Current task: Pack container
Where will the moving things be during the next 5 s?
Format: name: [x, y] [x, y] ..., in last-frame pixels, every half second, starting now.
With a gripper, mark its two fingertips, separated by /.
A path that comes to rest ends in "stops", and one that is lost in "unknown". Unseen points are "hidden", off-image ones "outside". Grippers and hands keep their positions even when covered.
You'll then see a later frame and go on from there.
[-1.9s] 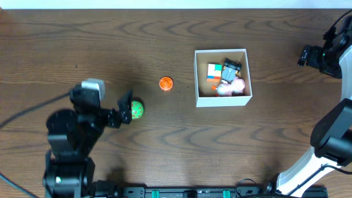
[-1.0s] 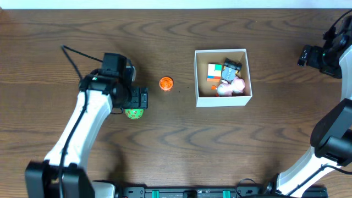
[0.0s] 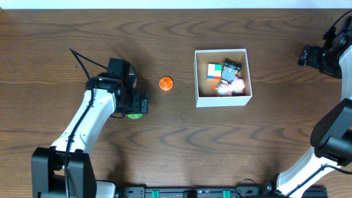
green patterned ball: [134, 110] [134, 110] [134, 110] [134, 110] [134, 110] hidden hidden hidden hidden hidden [209, 83]
robot's left gripper: [120, 108]/[145, 108] [122, 112]/[146, 112] [122, 111]/[147, 111] [125, 111]/[142, 111] [126, 111]/[140, 111] [133, 83]/[148, 83] [196, 55]/[210, 61] [203, 64]/[222, 74] [192, 58]/[215, 70] [146, 61]/[172, 69] [132, 74]/[158, 77]

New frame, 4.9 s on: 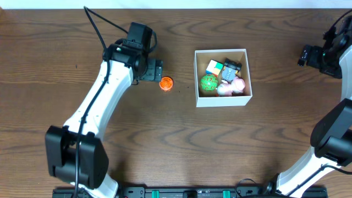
robot's left gripper: [130, 71]/[157, 74] [141, 72]/[165, 77] [153, 75]/[176, 81] [155, 81]/[177, 86] [155, 80]/[177, 86] [155, 82]/[177, 87] [156, 80]/[178, 86] [155, 82]/[177, 87] [156, 82]/[177, 87] [160, 83]/[172, 86] [160, 84]/[171, 87]

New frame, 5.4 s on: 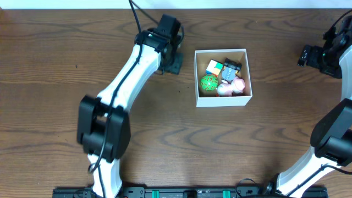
robot's left gripper: [168, 61]/[180, 65] [207, 56]/[219, 62] [209, 66]/[224, 75] [204, 60]/[222, 70] [174, 52]/[199, 62] [132, 50]/[164, 55] [115, 90]/[147, 92] [117, 98]/[147, 99] [119, 98]/[149, 100] [116, 93]/[144, 101] [110, 99]/[139, 108]

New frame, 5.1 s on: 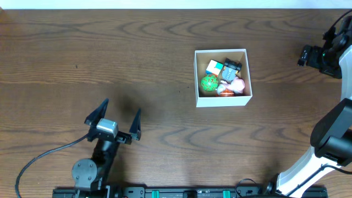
robot's left gripper: [108, 99]/[139, 109] [100, 101]/[133, 109] [107, 107]/[136, 115] stops
robot's right gripper: [300, 62]/[327, 71] [300, 62]/[327, 71] [300, 62]/[327, 71] [300, 62]/[327, 71] [300, 62]/[327, 71] [300, 62]/[327, 71] [301, 62]/[328, 72] [298, 70]/[332, 78] [279, 101]/[314, 104] [272, 92]/[306, 92] [262, 102]/[295, 99]

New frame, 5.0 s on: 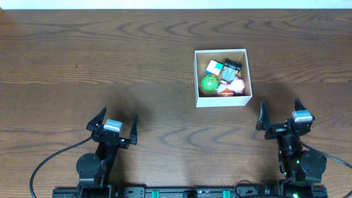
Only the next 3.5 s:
robot's right gripper: [262, 102]/[295, 99] [258, 108]/[290, 104] [254, 112]/[283, 108] stops

